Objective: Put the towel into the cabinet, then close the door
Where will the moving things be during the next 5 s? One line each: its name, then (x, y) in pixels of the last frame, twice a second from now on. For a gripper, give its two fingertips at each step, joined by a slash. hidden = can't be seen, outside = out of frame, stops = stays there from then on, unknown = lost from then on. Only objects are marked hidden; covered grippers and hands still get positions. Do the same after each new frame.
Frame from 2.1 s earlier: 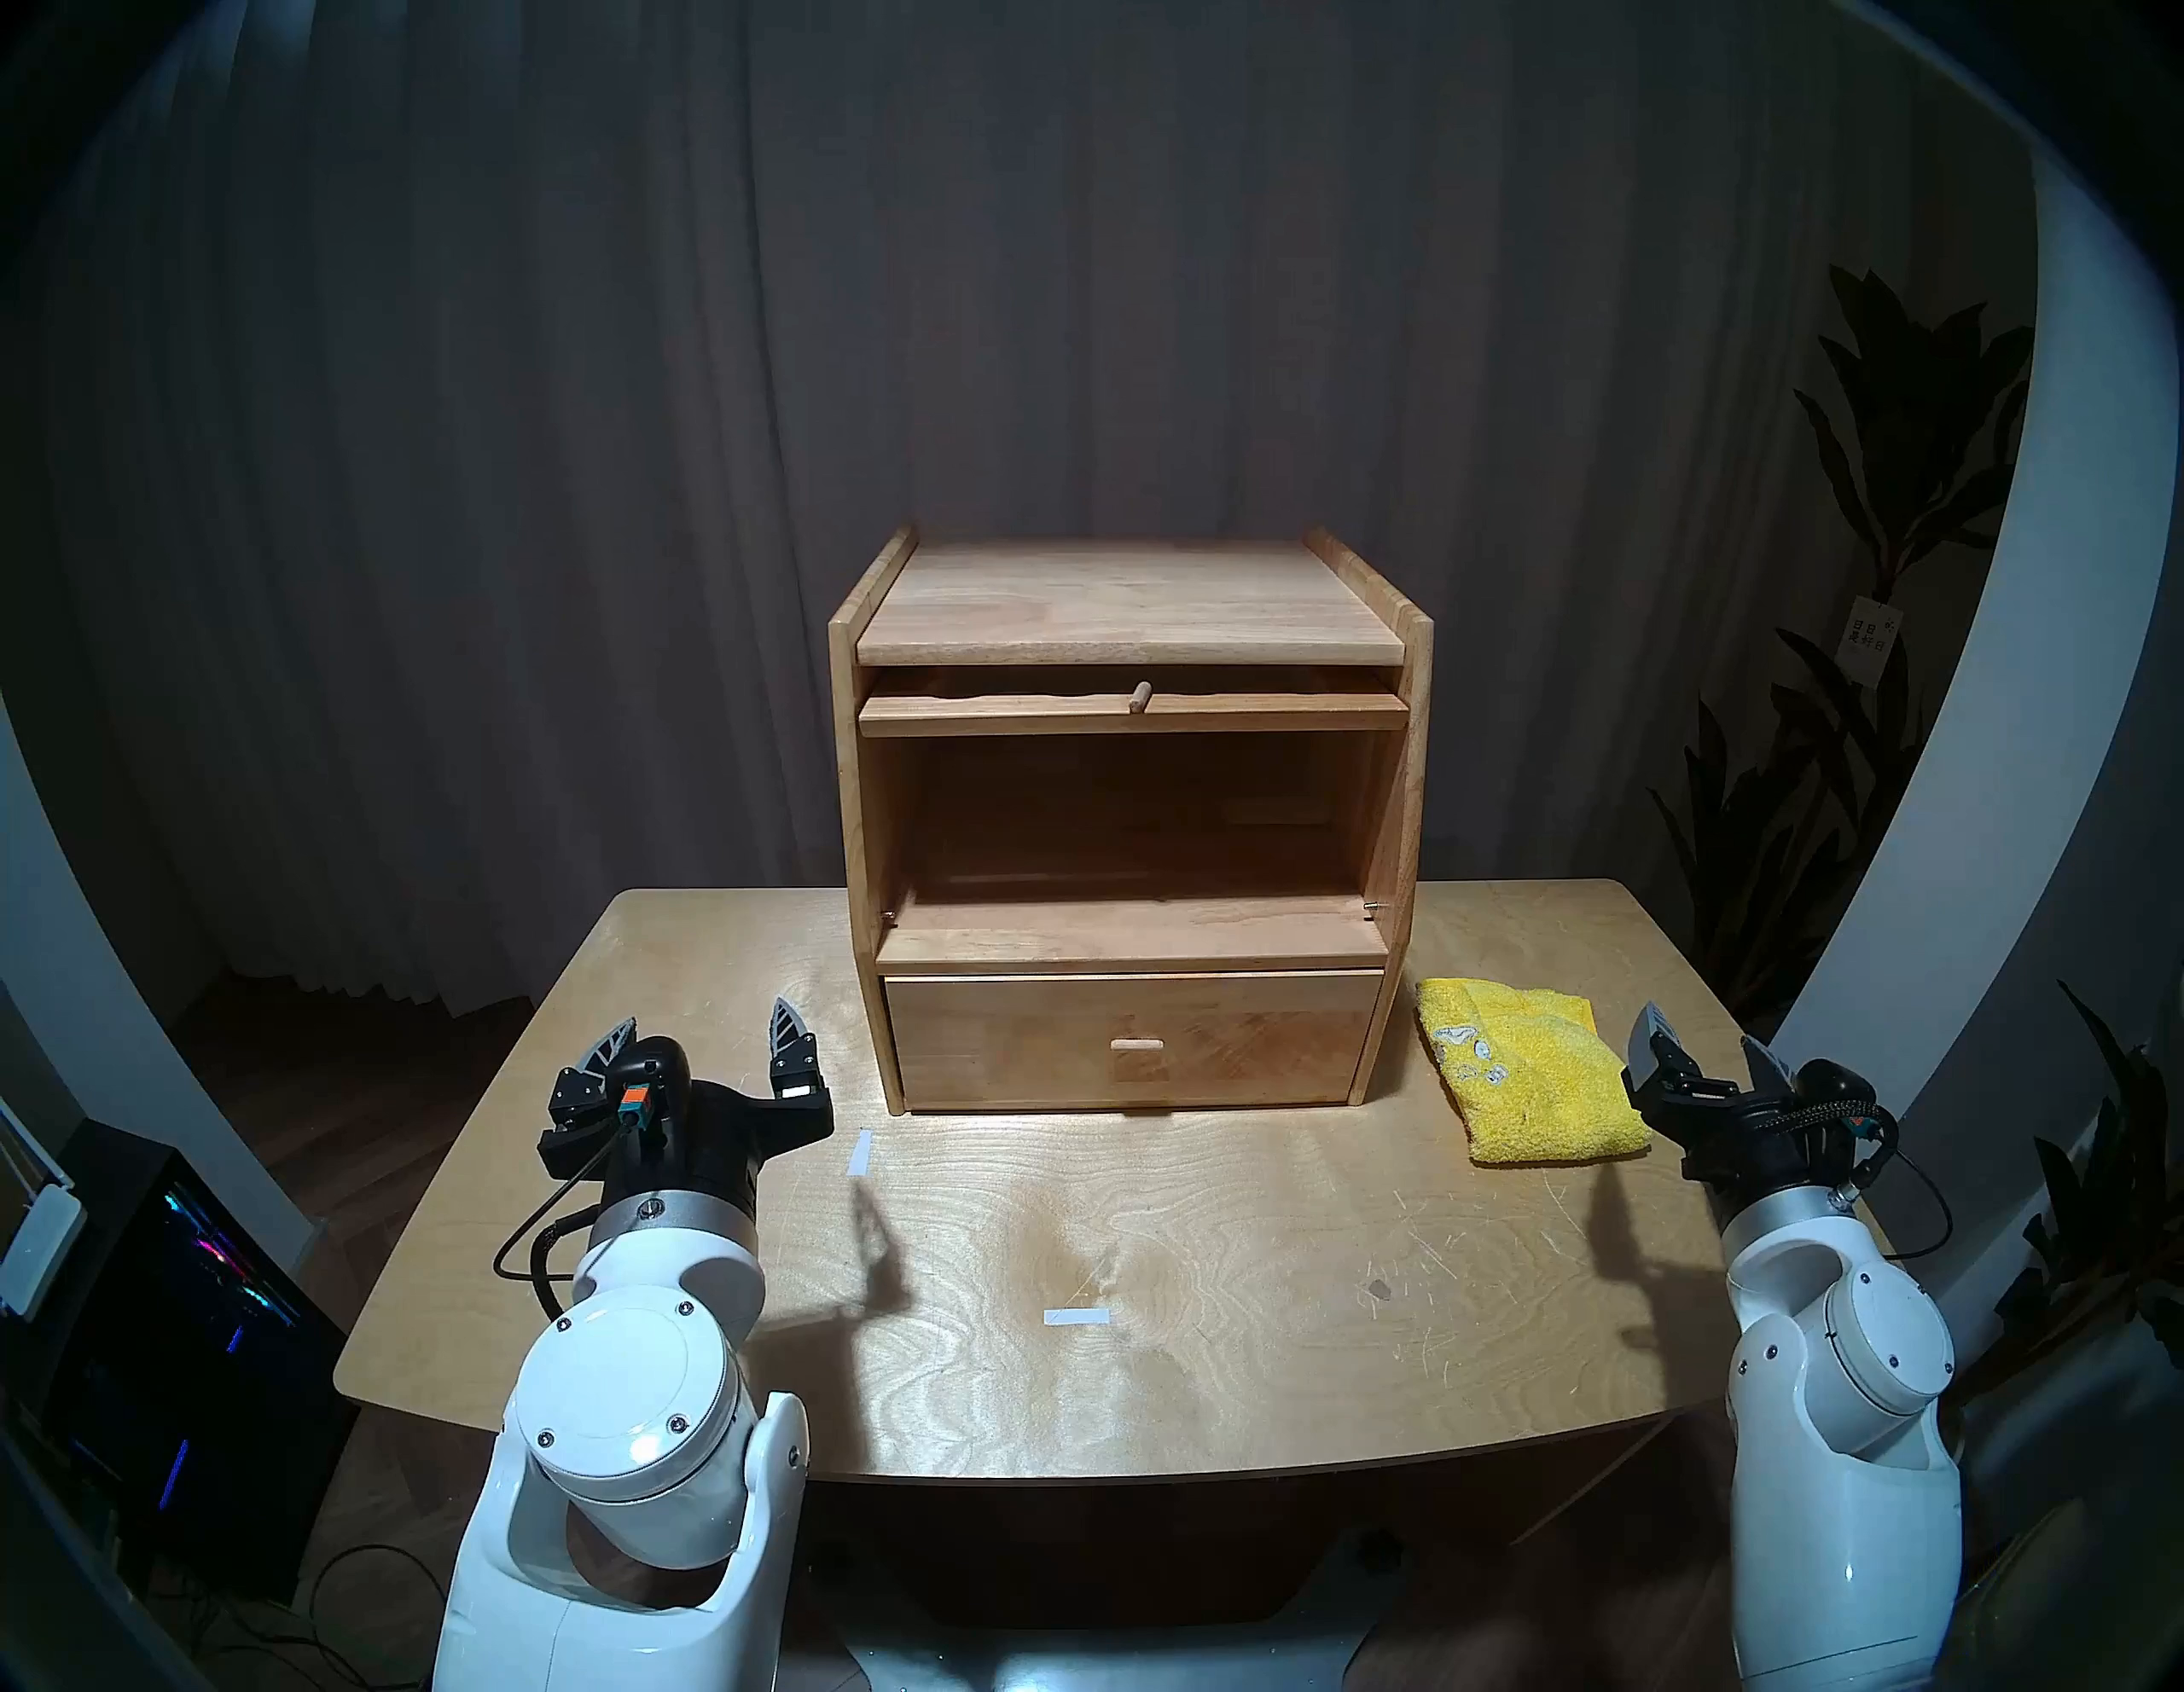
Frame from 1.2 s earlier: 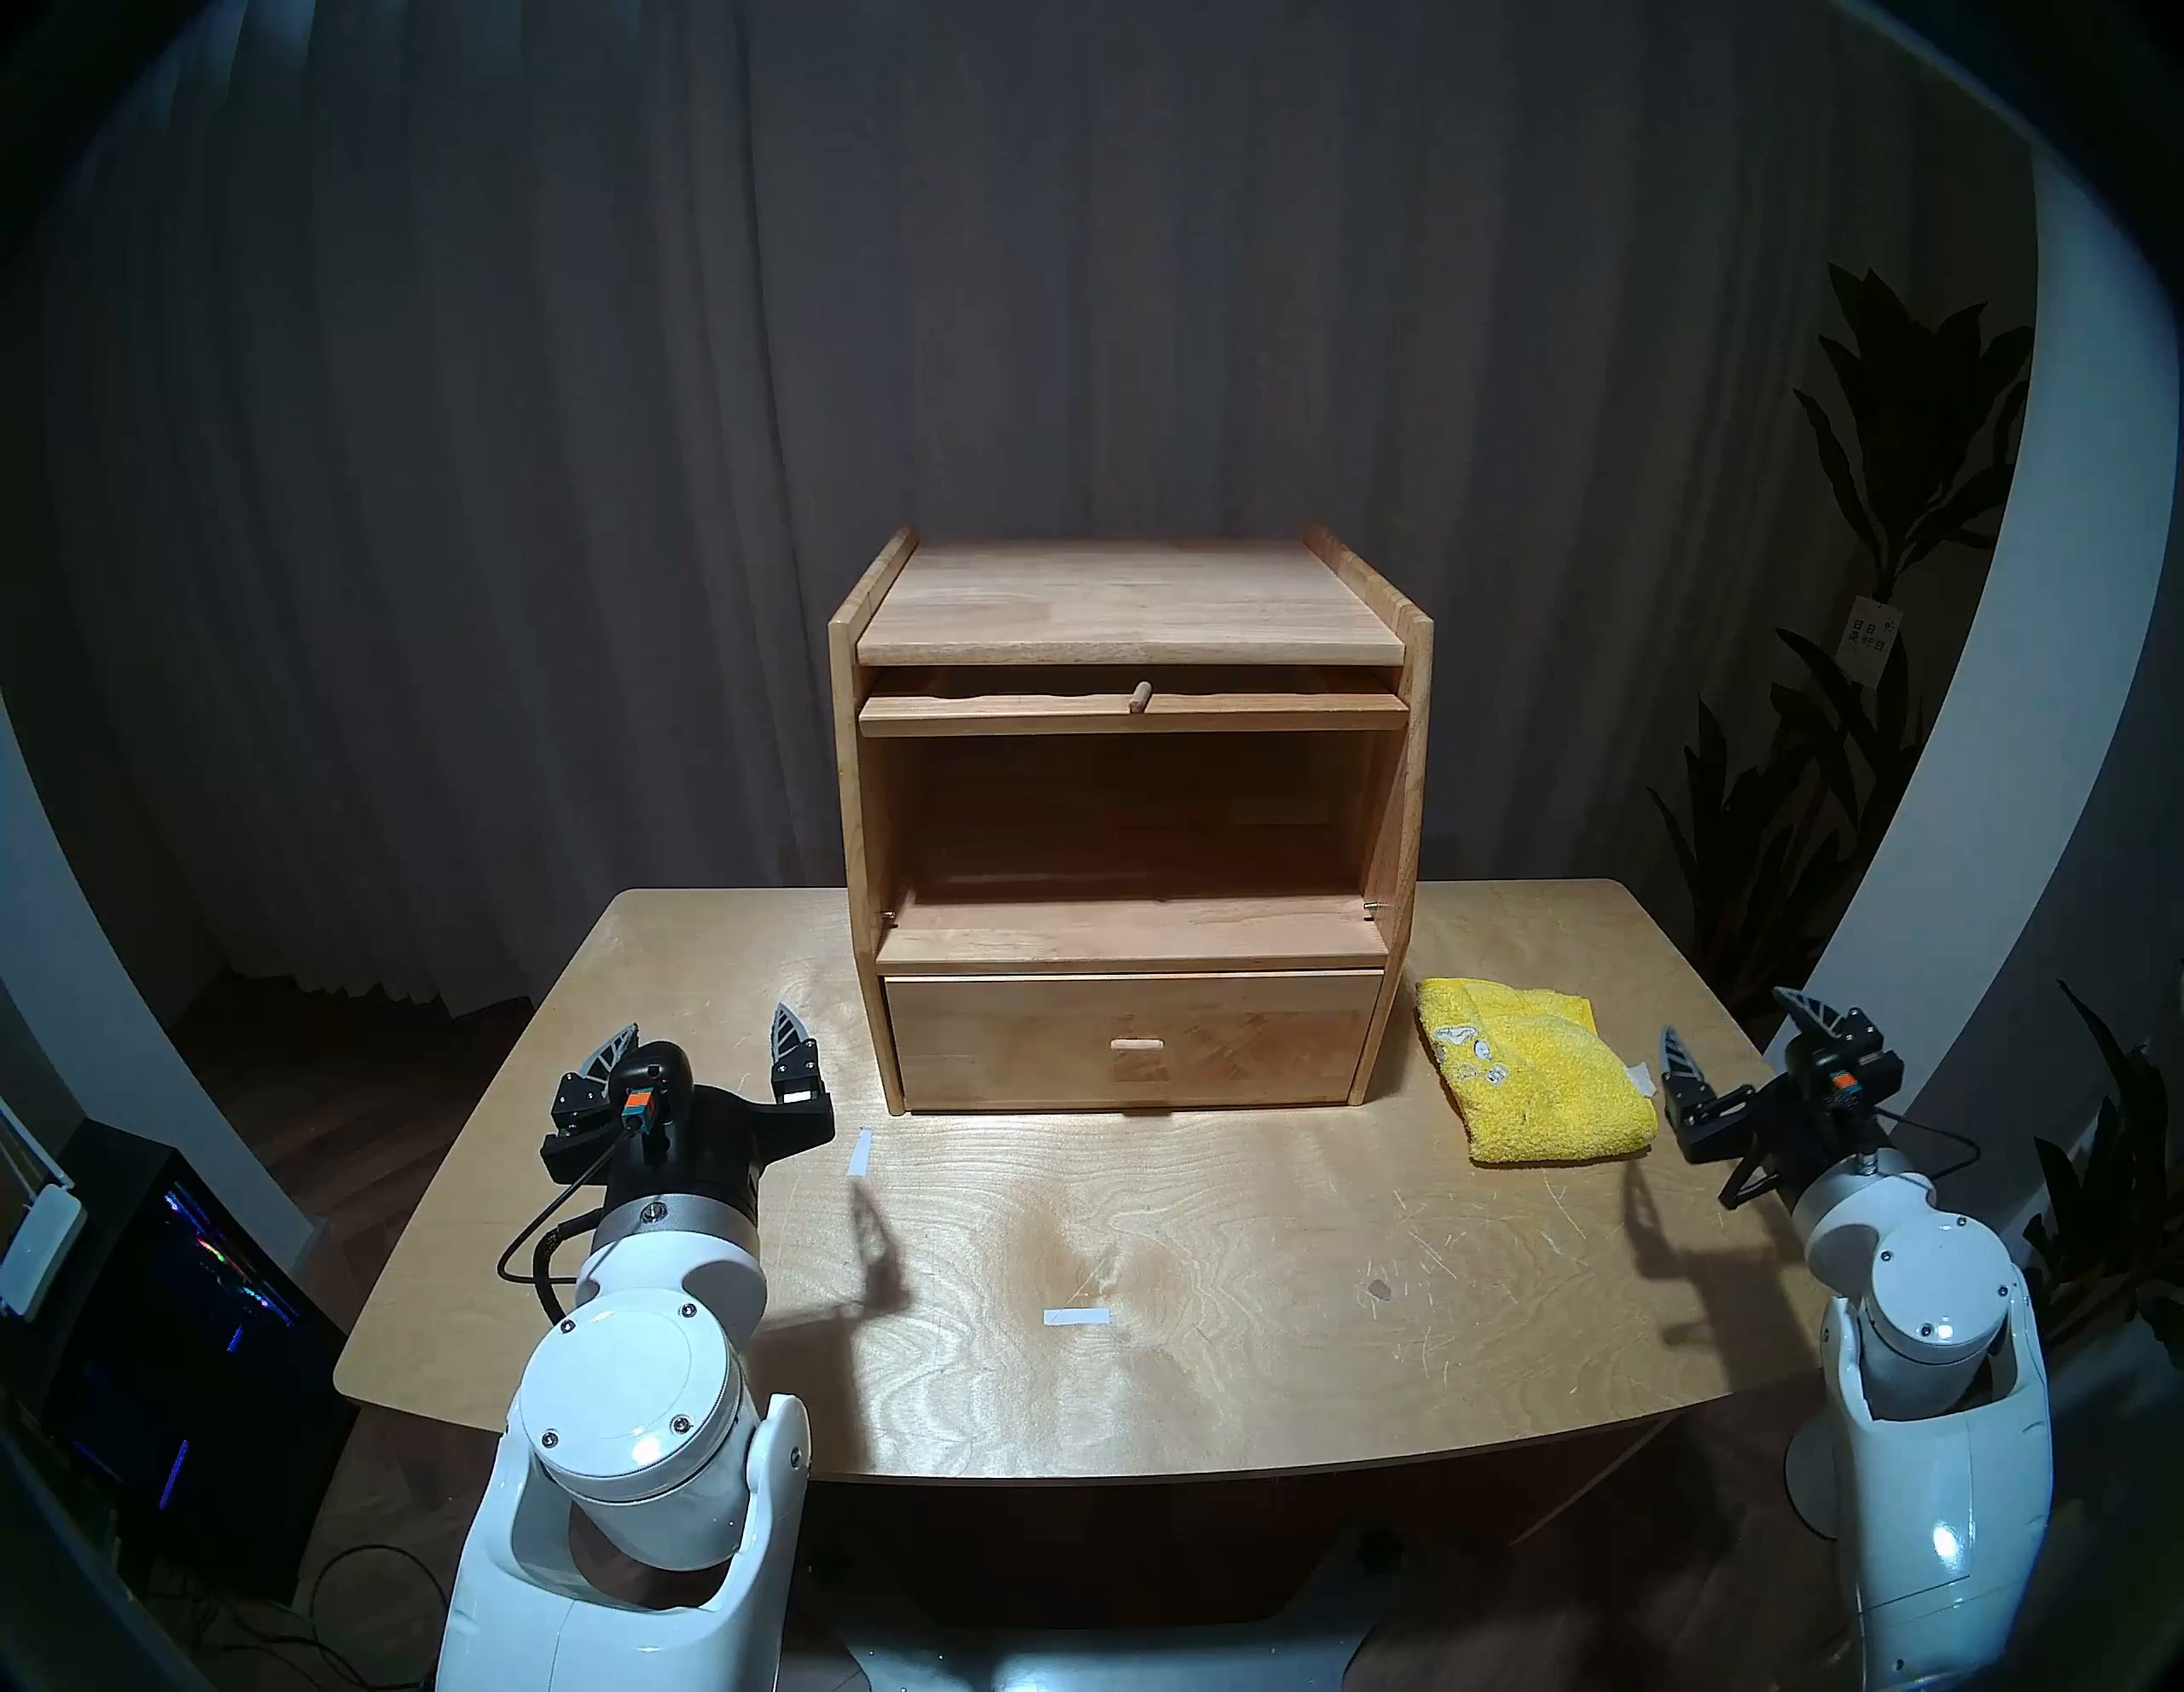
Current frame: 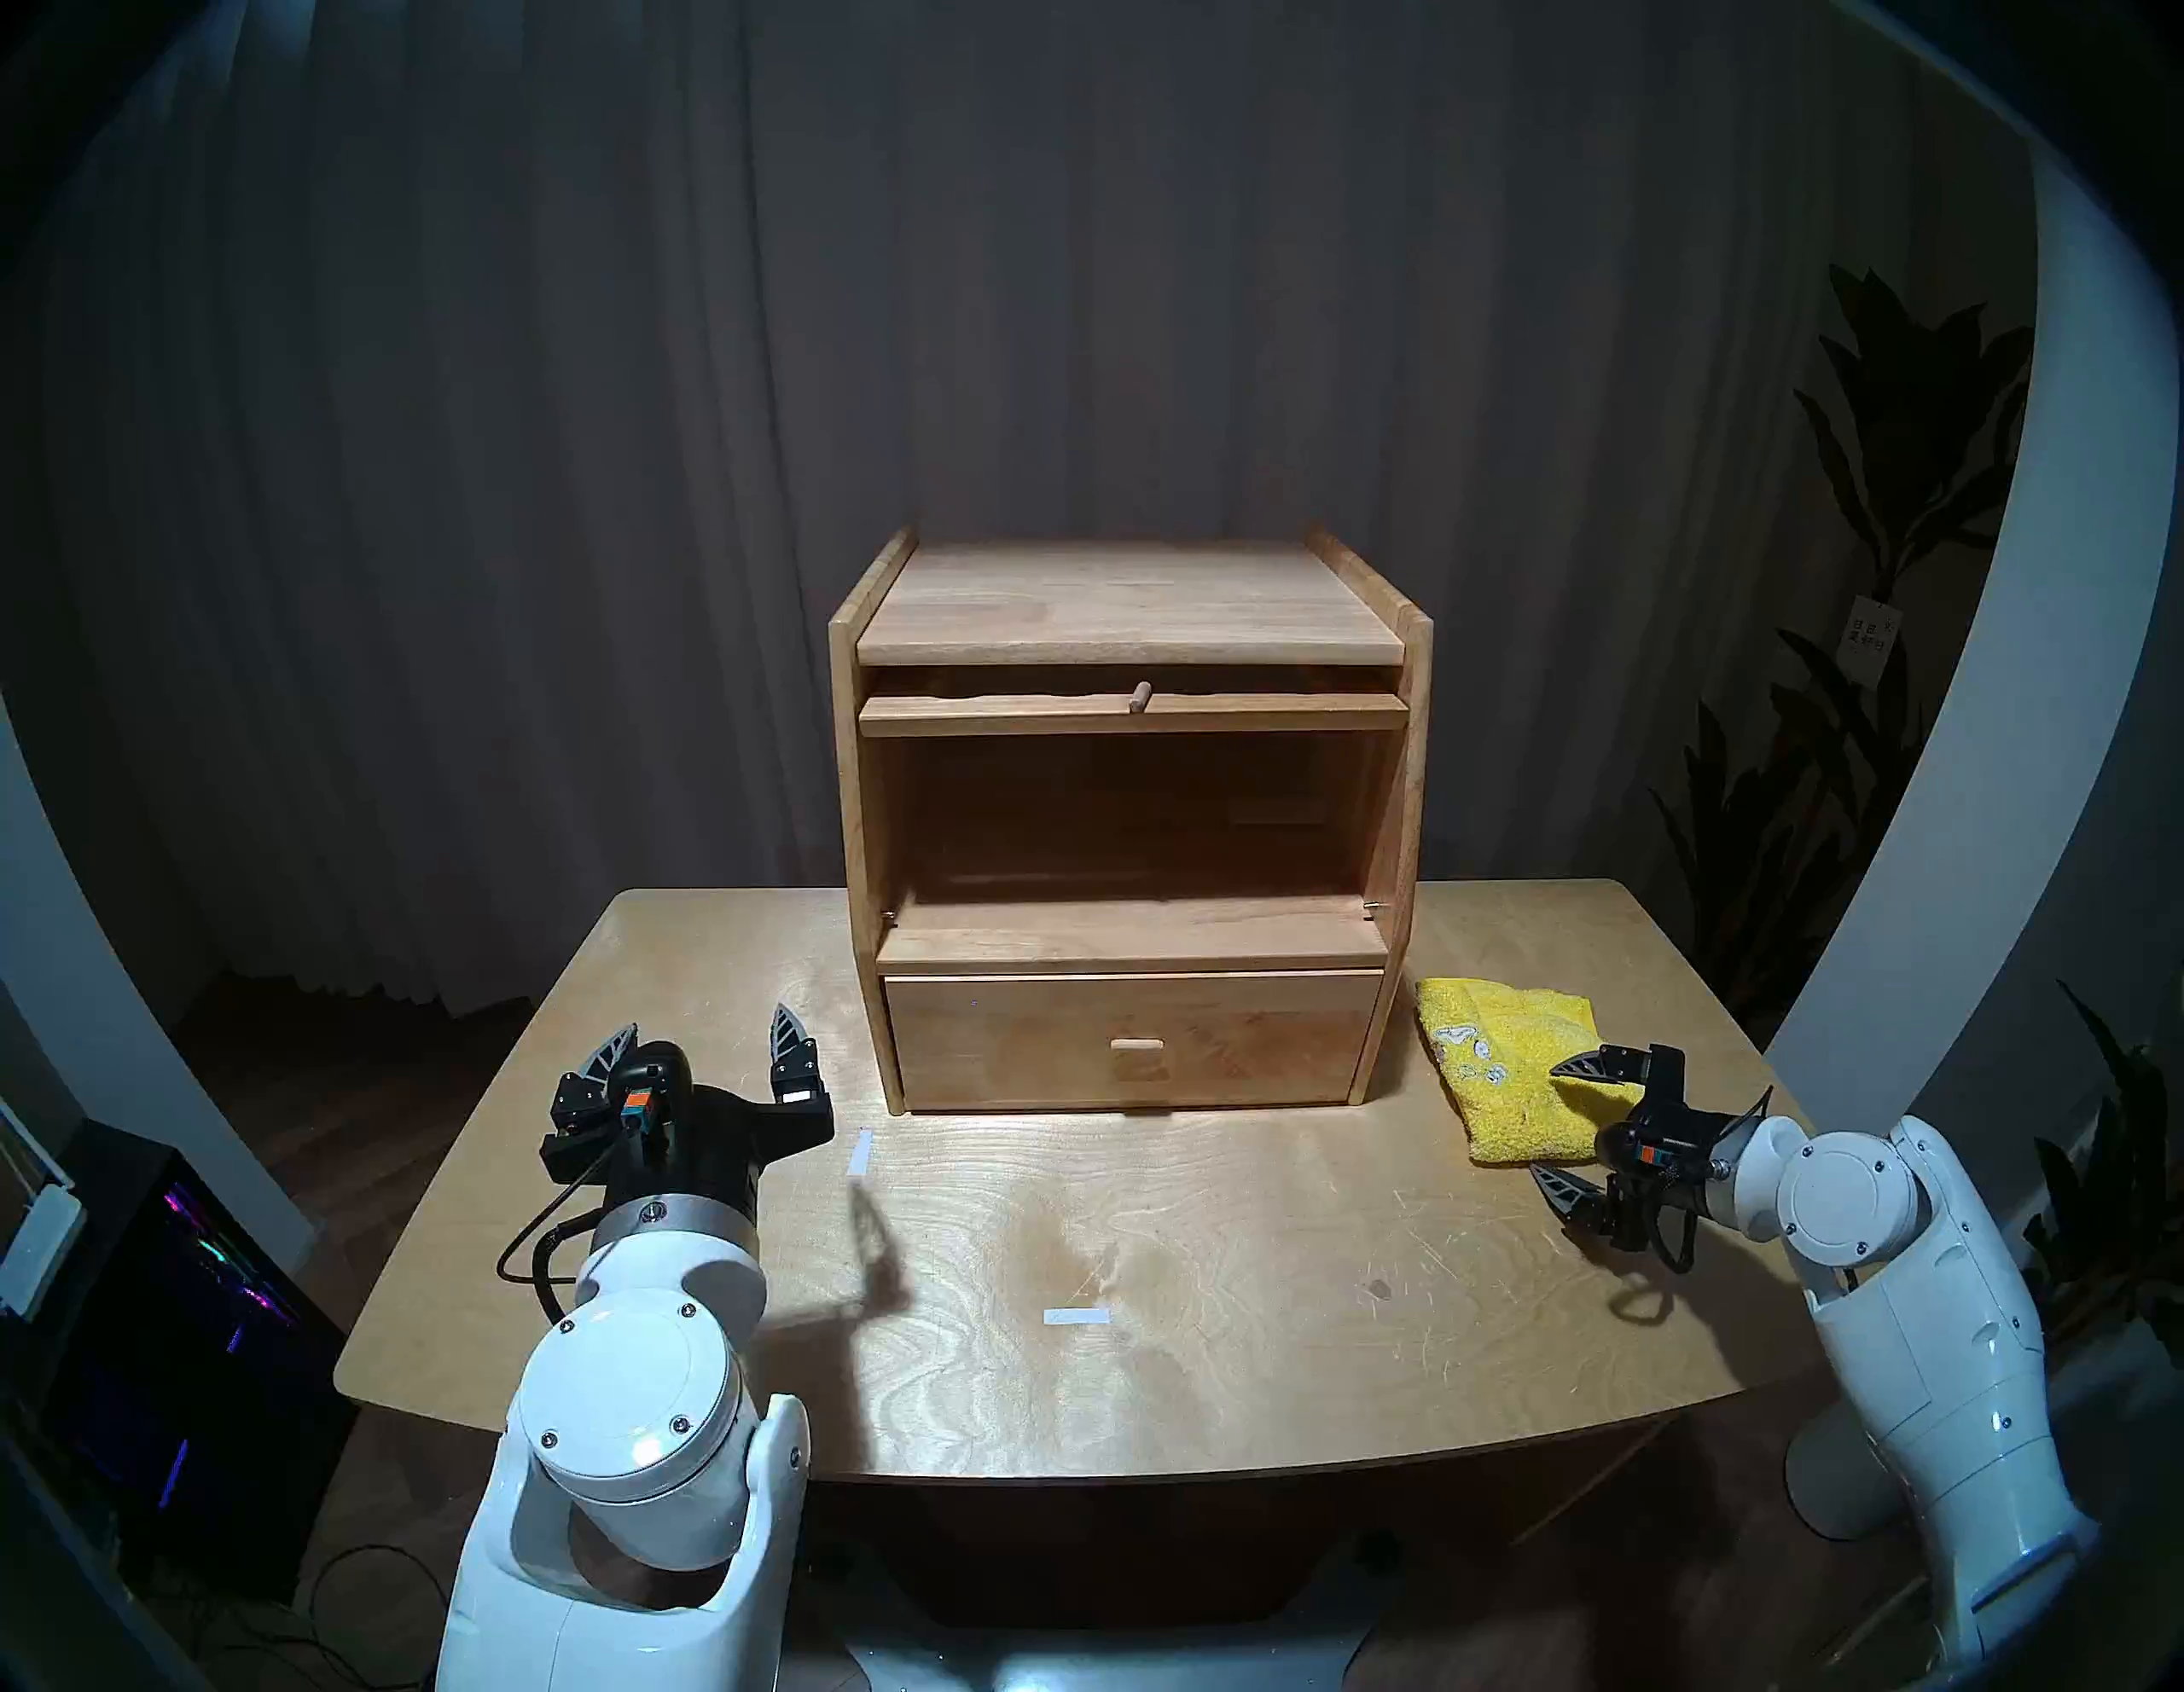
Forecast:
yellow towel: (1529, 1071) (1508, 1031) (1488, 954) (1472, 870) (1442, 895) (1383, 949) (1316, 951) (1260, 927) (1211, 886) (1201, 852) (1212, 825)
robot's right gripper: (1550, 1073)/(1530, 1166) (1541, 1048)/(1517, 1133) (1509, 964)/(1507, 968) (1510, 823)/(1508, 826) (1425, 885)/(1422, 887) (1301, 964)/(1299, 966) (1292, 929)/(1292, 931) (1311, 847)/(1309, 847) (1238, 820)/(1236, 820) (1231, 778)/(1227, 778) (1213, 803)/(1210, 804)

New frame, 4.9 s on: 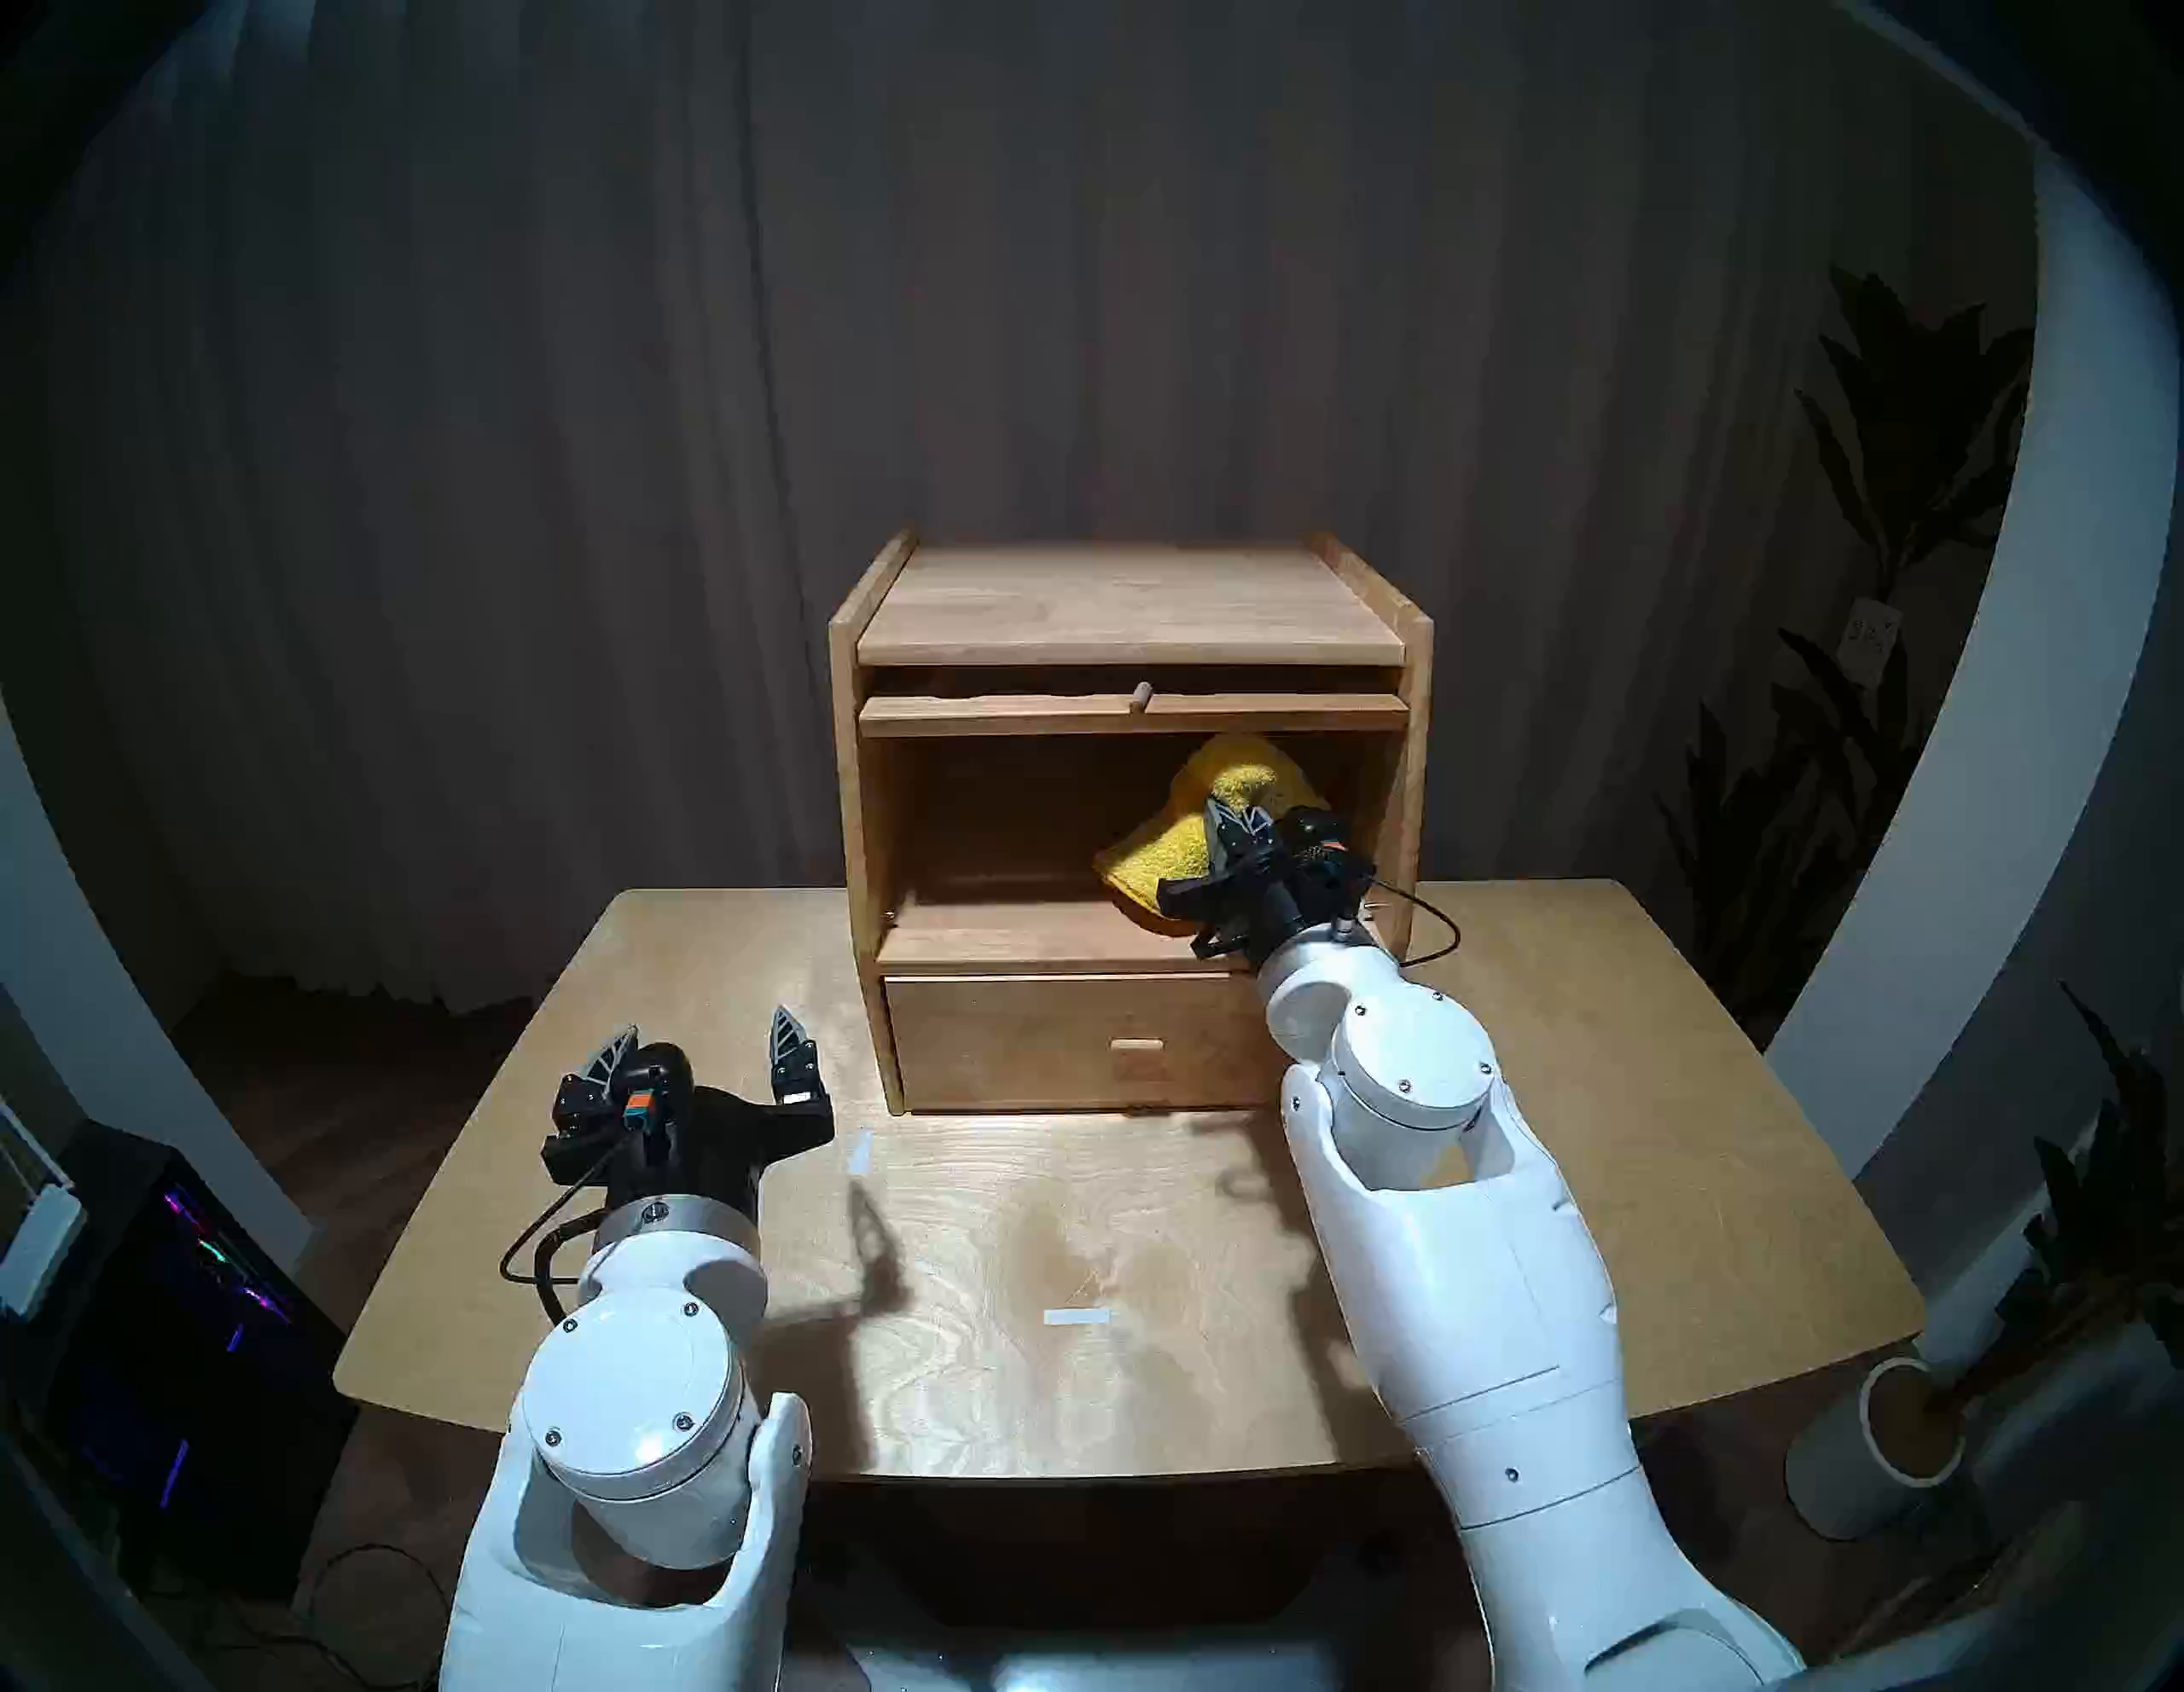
yellow towel: (1215, 829) (1199, 811) (1183, 792) (1171, 781) (1164, 781) stops
robot's right gripper: (1216, 793)/(1213, 793) (1207, 786)/(1204, 787) (1174, 776)/(1171, 777) (1186, 758)/(1180, 760) (1250, 735)/(1160, 754) (1292, 788)/(1200, 805) (1304, 830)/(1208, 844) (1356, 854)/(1255, 866) (1517, 828)/(1408, 841) (1780, 817)/(1661, 820) (1814, 933)/(1719, 921)

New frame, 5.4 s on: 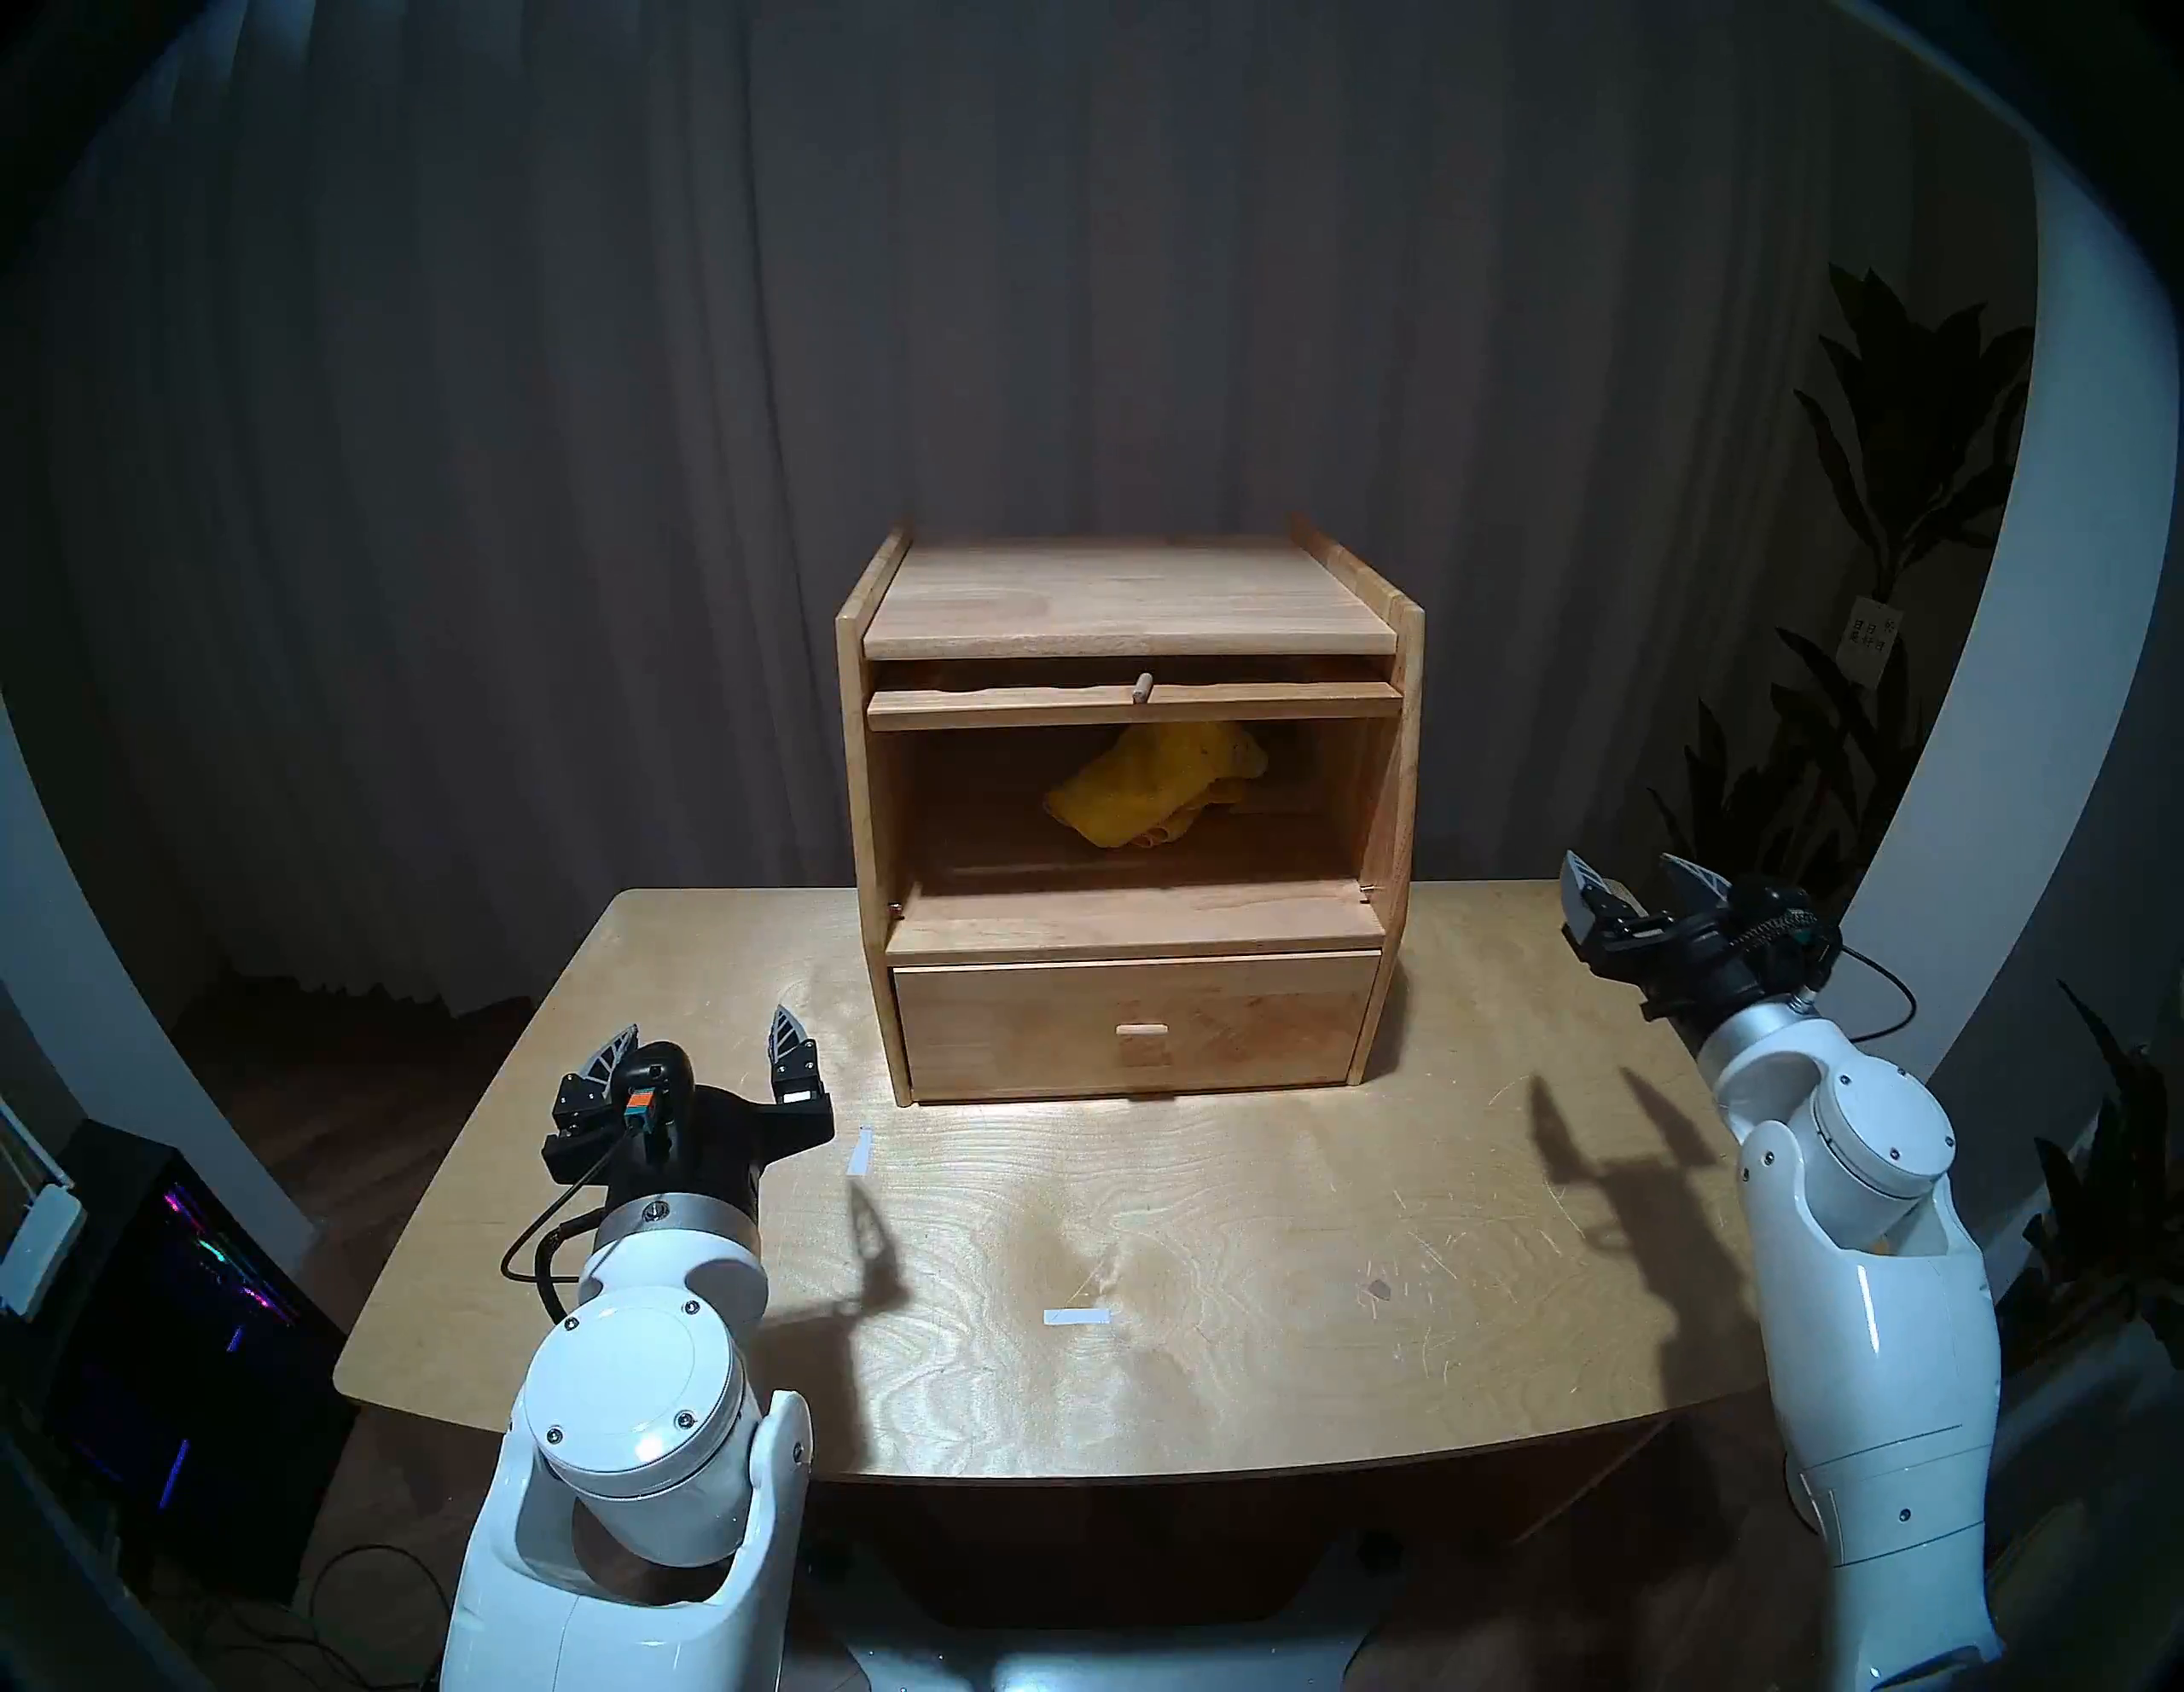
robot's left gripper: (643, 1031)/(771, 1015) (638, 1019)/(769, 1004) (696, 896)/(845, 929) (733, 889)/(841, 976) (879, 832)/(910, 946) (905, 777)/(948, 901) (920, 745)/(966, 860) (948, 704)/(965, 811) (1014, 681)/(1014, 785) (999, 670)/(992, 770) (1010, 667)/(996, 766)

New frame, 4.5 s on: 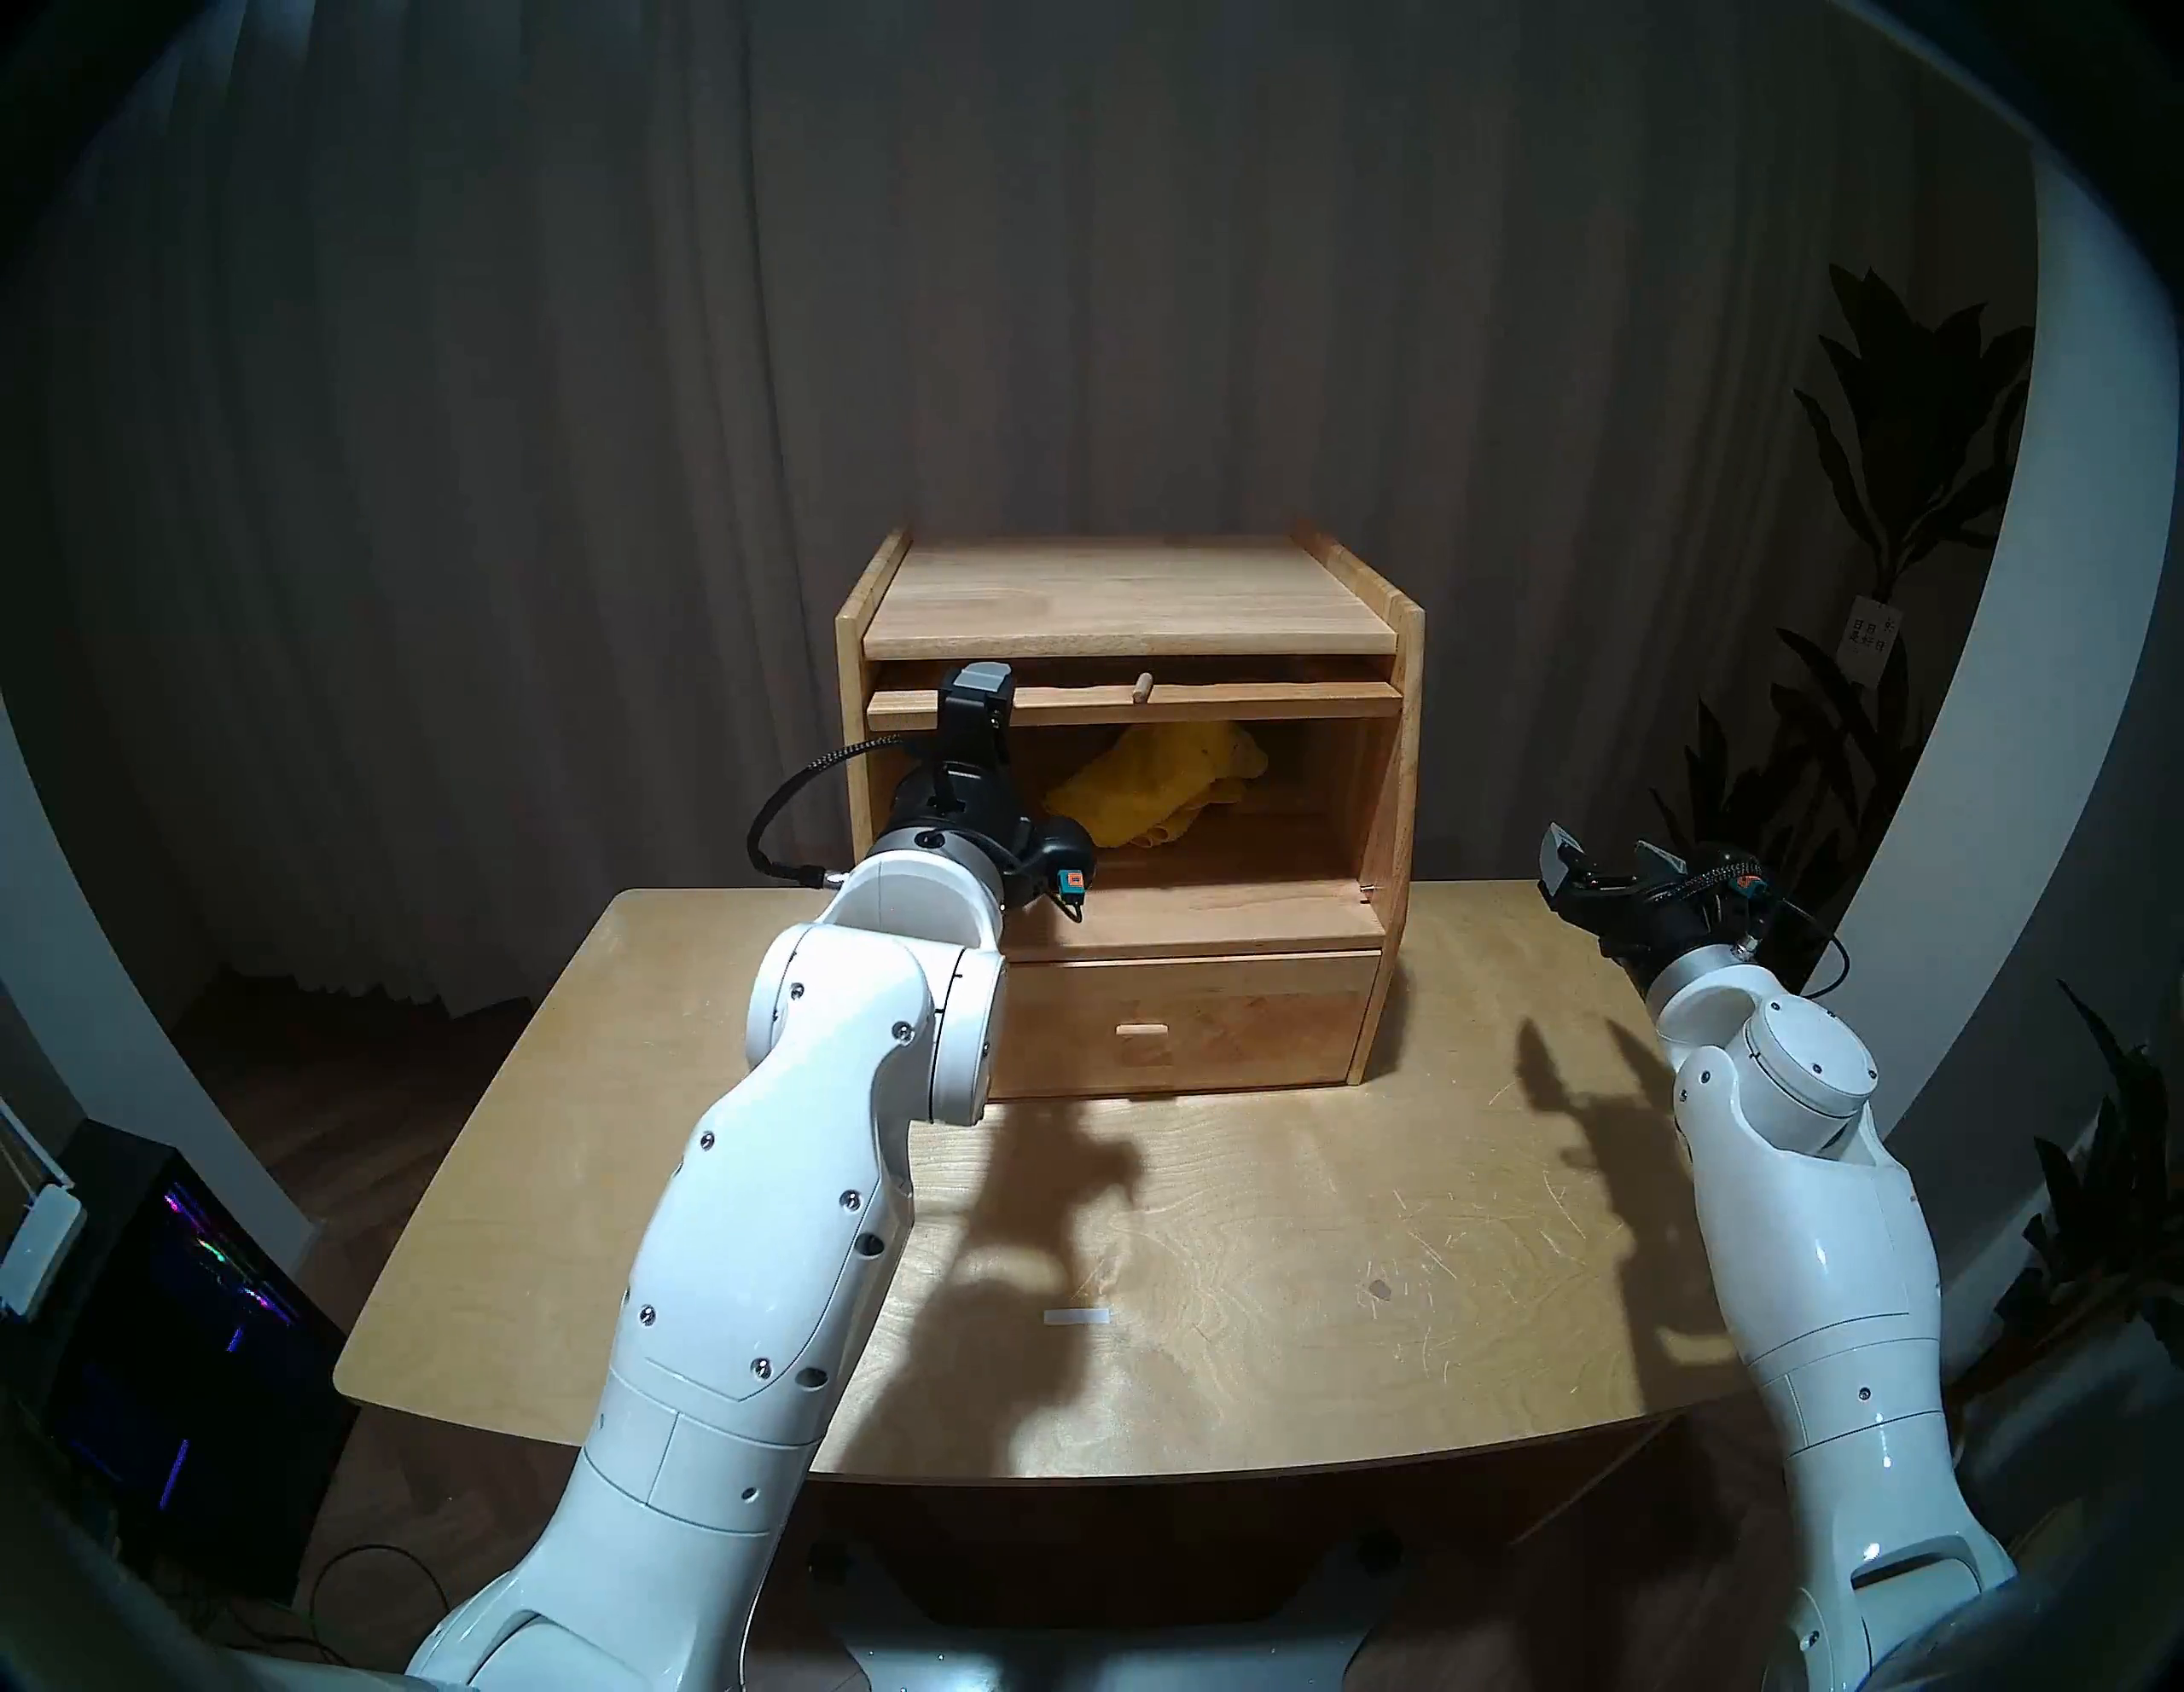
wooden cabinet door with wavy window: (1133, 682) (1133, 682) (1133, 679) (1135, 681) (1136, 690) (1139, 717) (1142, 751) (1134, 782) stops
robot's left gripper: (999, 670)/(992, 770) (1010, 667)/(996, 766) (1012, 669)/(1010, 691) (1015, 679)/(1013, 698) (992, 692)/(991, 708) (990, 729)/(988, 743) (979, 792)/(978, 804) (903, 867)/(903, 870) (782, 867)/(827, 981) (613, 869)/(714, 959) (517, 886)/(647, 941)

